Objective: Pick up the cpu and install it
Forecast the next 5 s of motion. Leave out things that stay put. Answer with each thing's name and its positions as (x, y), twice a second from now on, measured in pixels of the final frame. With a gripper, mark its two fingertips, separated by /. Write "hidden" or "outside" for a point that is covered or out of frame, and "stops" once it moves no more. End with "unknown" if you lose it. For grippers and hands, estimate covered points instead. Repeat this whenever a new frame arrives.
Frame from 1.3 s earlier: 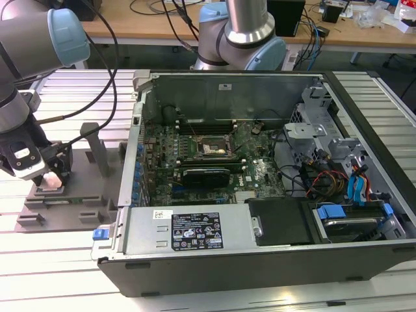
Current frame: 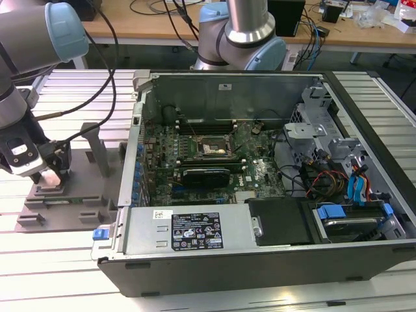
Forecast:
square silver CPU: (50, 179) (48, 176) (47, 174) (45, 171) (44, 170) (42, 168) (41, 166) (40, 164) (38, 162) (36, 159) (33, 156)
gripper: (72, 188)/(51, 190) (71, 187)/(50, 189) (70, 185)/(48, 187) (68, 183)/(47, 185) (67, 182)/(46, 184) (66, 180)/(44, 182) (65, 179)/(43, 181) (64, 177)/(42, 180) (63, 175)/(40, 178) (61, 172)/(38, 175) (59, 170)/(36, 172)

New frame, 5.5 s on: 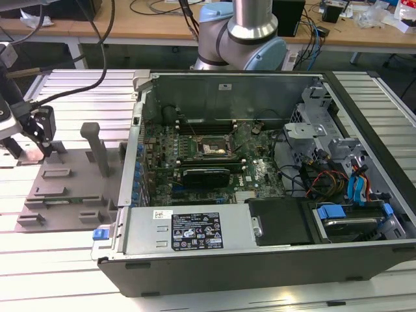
square silver CPU: (31, 153) (29, 150) (27, 147) (25, 144) (22, 140) (20, 138) (18, 134) (14, 129) (9, 120) (3, 111) (10, 107)
gripper: (57, 167)/(34, 170) (56, 166)/(32, 168) (54, 163)/(30, 165) (52, 160)/(27, 162) (50, 157)/(25, 159) (48, 155)/(23, 157) (47, 153)/(21, 155) (43, 148)/(17, 150) (36, 138)/(9, 140) (31, 131)/(3, 133) (32, 130)/(4, 132)

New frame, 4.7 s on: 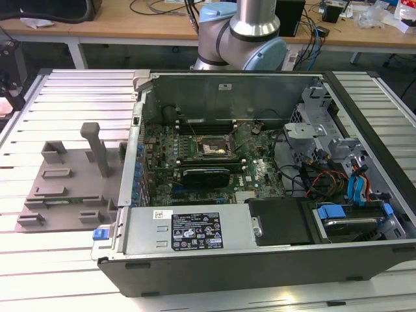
square silver CPU: (1, 107) (16, 106) (31, 105) (46, 104) (61, 103) (89, 102) (119, 101) (149, 101) (174, 101) (197, 101) (217, 101)
gripper: (31, 130)/(2, 132) (35, 130)/(6, 132) (52, 128)/(24, 130) (70, 124)/(43, 127) (90, 123)/(63, 125) (112, 121)/(86, 123) (136, 120)/(110, 122) (165, 119)/(139, 121) (190, 118)/(165, 120) (213, 117)/(189, 119) (227, 116)/(202, 119)

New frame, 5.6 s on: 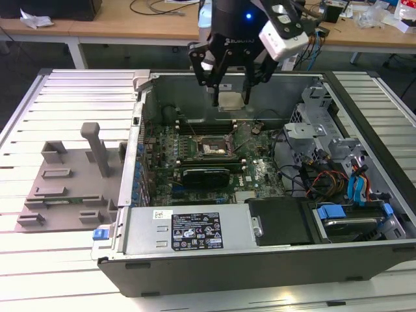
square silver CPU: (231, 101) (241, 101) (252, 102) (262, 104) (275, 107) (278, 110) (274, 113) (273, 114) (271, 115) (270, 116) (266, 116)
gripper: (241, 116)/(217, 118) (250, 116)/(226, 118) (260, 116)/(236, 118) (270, 117)/(246, 119) (281, 118)/(258, 120) (285, 122)/(262, 124) (281, 124)/(259, 126) (281, 125)/(258, 127) (279, 124)/(257, 126) (277, 125)/(256, 127) (276, 126)/(255, 128)

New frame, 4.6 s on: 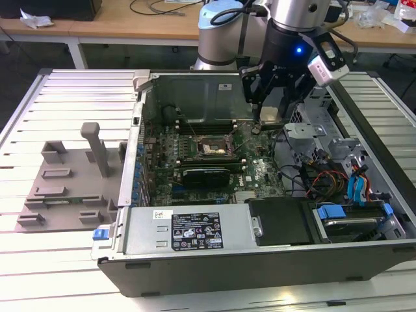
square silver CPU: (270, 116) (265, 116) (259, 116) (254, 116) (252, 117) (250, 117) (248, 117) (247, 117) stops
gripper: (277, 125)/(255, 127) (275, 126)/(254, 128) (270, 126)/(249, 128) (262, 125)/(241, 127) (259, 126)/(239, 128) (256, 126)/(236, 128) (255, 125)/(235, 127) stops

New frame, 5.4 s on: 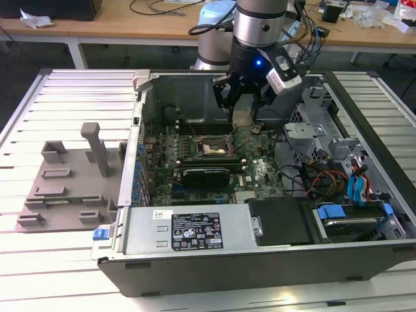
square silver CPU: (242, 118) (238, 119) (234, 119) (231, 119) (227, 120) stops
gripper: (249, 126)/(230, 128) (244, 127)/(224, 129) (239, 127)/(219, 129) (236, 128)/(216, 129) (236, 128)/(216, 129) (236, 128)/(216, 129) (236, 128)/(216, 129) (236, 129)/(216, 129) (236, 130)/(216, 128) stops

